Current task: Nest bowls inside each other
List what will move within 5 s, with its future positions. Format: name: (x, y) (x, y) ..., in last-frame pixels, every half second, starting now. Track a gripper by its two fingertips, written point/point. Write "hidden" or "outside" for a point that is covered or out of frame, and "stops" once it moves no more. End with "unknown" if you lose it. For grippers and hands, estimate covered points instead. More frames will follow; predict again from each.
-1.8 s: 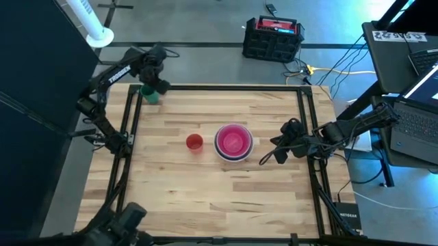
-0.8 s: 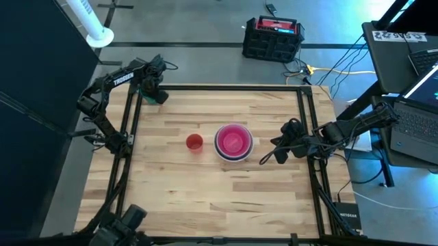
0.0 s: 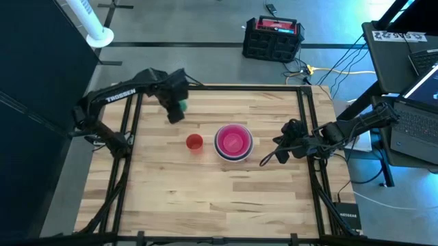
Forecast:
green cup: (178, 105) (194, 128) hidden hidden hidden hidden hidden hidden hidden hidden (192, 142)
robot's left gripper: (177, 109)/(177, 109) (191, 132)/(191, 132) (191, 143)/(191, 143) (189, 143)/(189, 143) (192, 145)/(192, 145) (190, 148)/(190, 148) (191, 146)/(191, 149) (194, 143)/(193, 148) (191, 133)/(191, 133) (178, 121)/(178, 121) (162, 108)/(162, 108)
robot's right gripper: (274, 139)/(274, 139) (274, 140)/(274, 140) (274, 142)/(274, 142) (274, 142)/(274, 142) (274, 142)/(274, 142) (274, 142)/(274, 142) (274, 142)/(274, 142) (274, 142)/(274, 142) (266, 142)/(266, 142) (253, 124)/(253, 124) (282, 95)/(282, 95)

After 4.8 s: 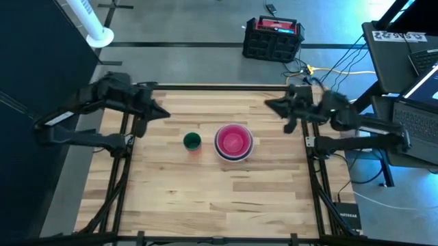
robot's left gripper: (170, 115)/(170, 115) (164, 110)/(164, 110) (168, 115)/(168, 115) (168, 118)/(168, 118) (170, 126)/(170, 126) (166, 128)/(166, 128) (169, 130)/(169, 130) stops
robot's right gripper: (264, 103)/(264, 103) (291, 101)/(291, 101) (288, 108)/(288, 108) (277, 116)/(277, 116) (277, 117)/(277, 117) (278, 113)/(278, 113) (276, 115)/(276, 115) (272, 124)/(272, 124) stops

